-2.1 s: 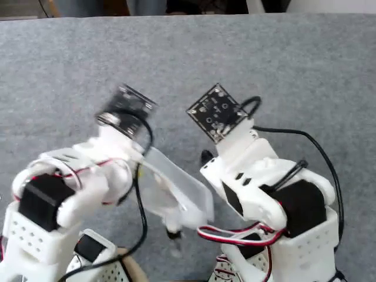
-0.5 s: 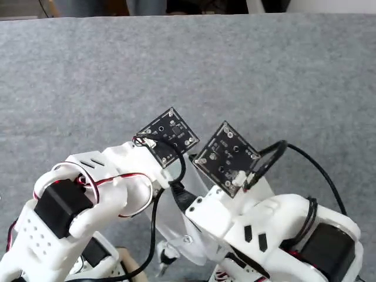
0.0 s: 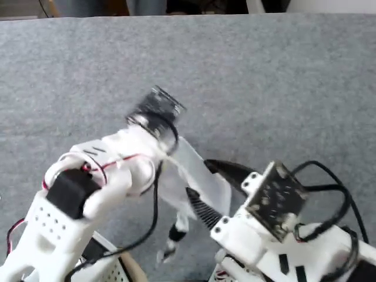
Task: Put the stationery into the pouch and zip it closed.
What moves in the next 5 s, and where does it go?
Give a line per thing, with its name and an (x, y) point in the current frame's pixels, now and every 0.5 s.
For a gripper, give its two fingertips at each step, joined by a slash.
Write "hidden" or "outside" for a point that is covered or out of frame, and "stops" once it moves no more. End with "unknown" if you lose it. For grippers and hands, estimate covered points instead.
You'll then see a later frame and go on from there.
translucent zipper pouch: (186, 177) (168, 158) (151, 139) (143, 131) (141, 128) (141, 124) (140, 123) (143, 128) (155, 148) (151, 162) (150, 169)
left gripper: (152, 155)/(156, 159) (133, 142)/(138, 144) (114, 128)/(120, 129) (106, 122)/(112, 123) (105, 122)/(110, 123) (104, 122)/(110, 123) (104, 122)/(110, 123) (107, 124)/(112, 125) (114, 135)/(124, 138) (102, 140)/(131, 148) (98, 136)/(140, 149)
right gripper: (186, 187)/(204, 161) (171, 183)/(185, 157) (155, 180)/(165, 153) (142, 173)/(155, 148) (136, 164)/(153, 143) (149, 148)/(159, 140) (155, 137)/(162, 133) (158, 140)/(166, 135) (184, 151)/(192, 143) (190, 156)/(197, 148) (191, 152)/(198, 144)

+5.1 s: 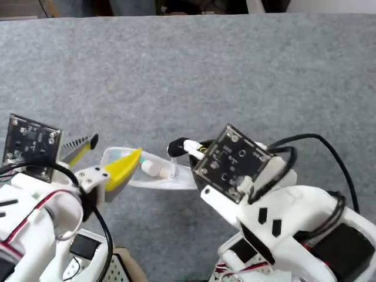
translucent zipper pouch: (150, 170) (153, 179) (153, 180) (153, 175) (154, 170) (154, 165) (155, 157) (155, 151) (164, 160) (174, 174) (172, 174)
left gripper: (97, 135)/(142, 148) (130, 137)/(172, 164) (132, 137)/(175, 166) (137, 139)/(180, 169) (142, 140)/(186, 172) (154, 140)/(197, 174) (178, 135)/(205, 157) (177, 132)/(184, 135) (176, 129)/(192, 139) (176, 128)/(207, 148) (176, 130)/(207, 146)
right gripper: (190, 150)/(197, 143) (189, 157)/(196, 150) (188, 153)/(194, 146) (194, 139)/(200, 132) (200, 124)/(206, 117) (206, 112)/(212, 104) (213, 108)/(219, 101) (214, 108)/(220, 101) (214, 108)/(220, 101) (213, 107)/(219, 100) (212, 105)/(218, 98)

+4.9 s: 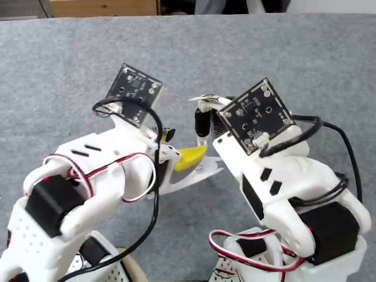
translucent zipper pouch: (172, 173) (173, 174) (172, 172) (164, 156) (164, 156) (164, 157) (162, 158) (160, 158) (155, 157) (152, 167) (150, 178)
left gripper: (175, 129)/(207, 146) (181, 132)/(209, 147) (186, 134)/(208, 146) (187, 132)/(193, 135) (187, 132)/(193, 135) (186, 133)/(191, 136) (184, 134)/(190, 138) (183, 136)/(188, 139) (178, 137)/(183, 140) (173, 147)/(178, 150) (169, 159)/(174, 162)
right gripper: (212, 105)/(218, 98) (212, 105)/(218, 98) (212, 105)/(218, 98) (212, 105)/(218, 98) (224, 116)/(243, 102) (226, 134)/(245, 111) (222, 150)/(238, 121) (203, 141)/(218, 110) (195, 139)/(213, 108) (192, 145)/(207, 120) (189, 152)/(200, 136)

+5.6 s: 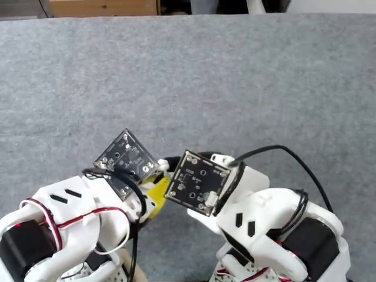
translucent zipper pouch: (148, 192) (147, 190) (145, 188) (146, 188) (147, 188) (148, 188) (145, 188) (142, 188) (141, 184) (148, 168) (167, 136)
left gripper: (163, 173)/(169, 176) (164, 179)/(169, 183) (162, 185)/(168, 188) (163, 187)/(168, 190) (164, 187)/(169, 190) (166, 187)/(171, 191) (160, 191)/(166, 195) (155, 195)/(160, 199) (154, 184)/(159, 188) (164, 159)/(169, 163) (189, 118)/(194, 121)
right gripper: (186, 162)/(193, 154) (179, 173)/(187, 155) (174, 181)/(182, 166) (177, 176)/(184, 166) (184, 166)/(193, 155) (191, 157)/(202, 144) (180, 168)/(190, 156) (170, 178)/(178, 169) (182, 150)/(191, 138) (201, 124)/(210, 113) (223, 118)/(229, 111)

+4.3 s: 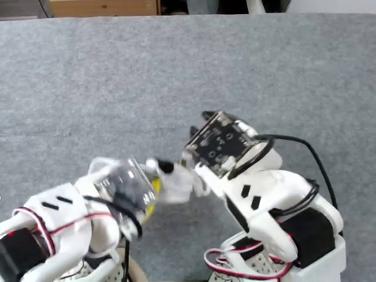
translucent zipper pouch: (141, 180) (159, 149) (172, 124) (170, 115) (169, 107) (169, 106) (169, 106) (169, 106) (169, 106) (169, 106) (163, 110)
left gripper: (153, 176)/(159, 179) (179, 134)/(184, 138) (194, 97)/(199, 101) (179, 78)/(188, 83) (152, 87)/(167, 93) (122, 104)/(130, 108) (107, 121)/(113, 123) (108, 125)/(115, 127) (108, 129)/(115, 131) stops
right gripper: (193, 127)/(203, 113) (214, 120)/(221, 111) (229, 116)/(235, 110) (227, 116)/(233, 110) (237, 108)/(243, 103) (238, 87)/(246, 84) (214, 73)/(225, 70) (201, 70)/(214, 68) (193, 76)/(207, 70) (200, 73)/(213, 70) (188, 80)/(195, 78)

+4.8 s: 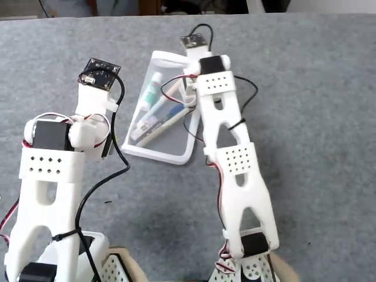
translucent zipper pouch: (166, 107) (157, 115) (159, 125) (159, 125) (159, 123) (157, 124) (157, 125) (156, 125) (151, 130) (144, 136) (140, 140)
left gripper: (108, 129)/(115, 131) (108, 129)/(115, 131) (108, 129)/(115, 131) (100, 130)/(109, 132) stops
right gripper: (192, 77)/(199, 75) (183, 85)/(189, 82) (172, 129)/(177, 126) (191, 85)/(203, 80) (189, 83)/(200, 78) (188, 85)/(194, 81) (174, 114)/(180, 110) (182, 88)/(192, 84) (180, 86)/(189, 81) (174, 94)/(182, 89) (171, 98)/(177, 94)

